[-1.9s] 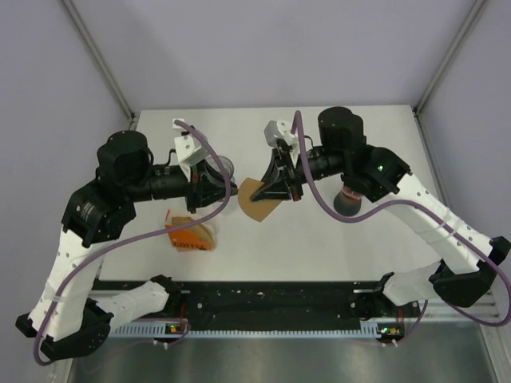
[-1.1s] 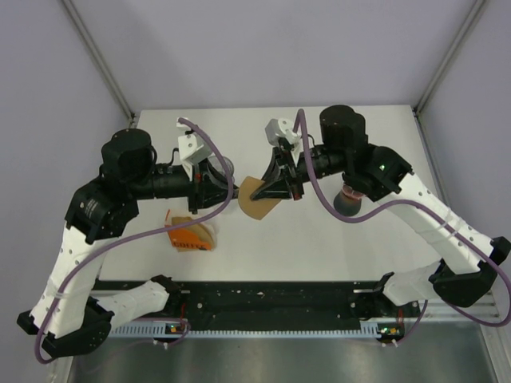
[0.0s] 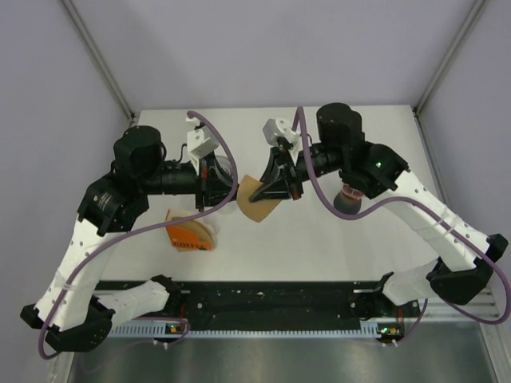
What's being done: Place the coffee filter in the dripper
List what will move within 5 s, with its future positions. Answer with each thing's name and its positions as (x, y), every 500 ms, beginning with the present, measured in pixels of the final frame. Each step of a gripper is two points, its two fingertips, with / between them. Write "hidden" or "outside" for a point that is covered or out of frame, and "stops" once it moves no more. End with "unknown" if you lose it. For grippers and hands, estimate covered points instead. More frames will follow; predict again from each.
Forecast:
brown paper coffee filter: (256, 199) (244, 169) (205, 143) (201, 142) (200, 141) (194, 142) (194, 142) (195, 141) (196, 140) (195, 139) (197, 143)
left gripper: (240, 187)/(238, 196) (228, 165)/(227, 170) (200, 148)/(199, 153) (199, 147)/(197, 153) (199, 147)/(197, 152) (199, 145)/(197, 151) stops
right gripper: (249, 200)/(253, 194) (246, 170)/(258, 142) (224, 153)/(241, 133) (205, 154)/(216, 141) (199, 154)/(208, 142) (204, 152)/(209, 141) (203, 152)/(208, 141) (201, 153)/(207, 143) (200, 152)/(205, 143) (201, 148)/(206, 140) (204, 145)/(207, 135)

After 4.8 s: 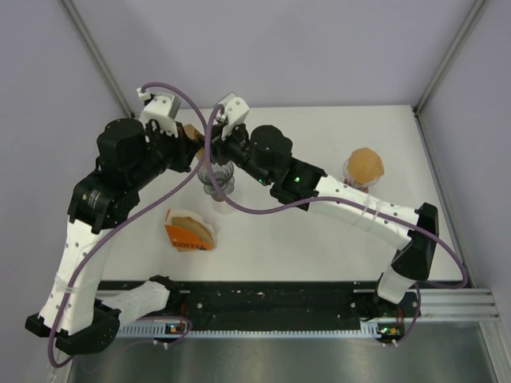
brown paper coffee filter: (196, 144) (201, 143) (204, 140) (202, 133) (199, 130) (198, 135) (196, 139) (200, 137) (207, 132) (200, 133) (197, 135)
left gripper: (201, 142)/(199, 148) (194, 140)/(192, 146) (191, 140)/(190, 146) (193, 130)/(198, 144) (194, 120)/(204, 142) (192, 128)/(197, 143) (191, 137)/(191, 145) (191, 133)/(191, 144) (193, 123)/(196, 142) (191, 123)/(193, 147) (185, 126)/(185, 146)
right gripper: (201, 145)/(205, 136) (210, 144)/(212, 133) (216, 143)/(216, 129) (213, 142)/(211, 125) (208, 140)/(205, 124) (203, 136)/(205, 123) (197, 132)/(204, 122) (201, 134)/(206, 122) (213, 142)/(214, 123) (206, 138)/(203, 124) (207, 139)/(206, 126)

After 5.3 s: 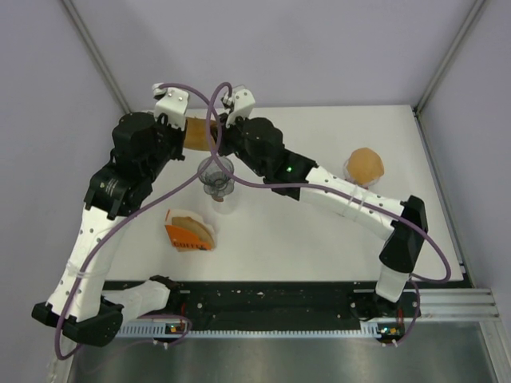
brown paper coffee filter: (200, 134) (201, 141) (210, 145) (212, 164) stops
left gripper: (187, 128)/(185, 140) (189, 131)/(188, 143) (192, 127)/(199, 154) (187, 135)/(199, 165) (183, 132)/(196, 163) (179, 130)/(193, 160) (176, 136)/(196, 166) (176, 140)/(198, 170) (177, 142)/(200, 170) (177, 140)/(199, 168) (171, 128)/(192, 158)
right gripper: (214, 142)/(214, 124) (214, 142)/(212, 125) (217, 145)/(214, 127) (220, 163)/(214, 147) (219, 158)/(212, 140) (218, 153)/(210, 133) (217, 167)/(207, 151) (217, 172)/(204, 158) (218, 169)/(204, 154) (224, 162)/(209, 142) (267, 141)/(259, 118)

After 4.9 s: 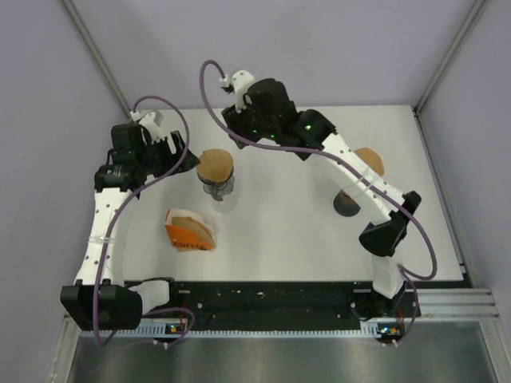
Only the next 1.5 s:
left gripper: (177, 132)/(199, 162) (147, 112)/(165, 144) (149, 128)/(167, 156) (152, 144)/(169, 168)
right gripper: (240, 147)/(225, 117) (383, 117)/(402, 122) (386, 144)/(403, 151) (388, 172)/(402, 181)

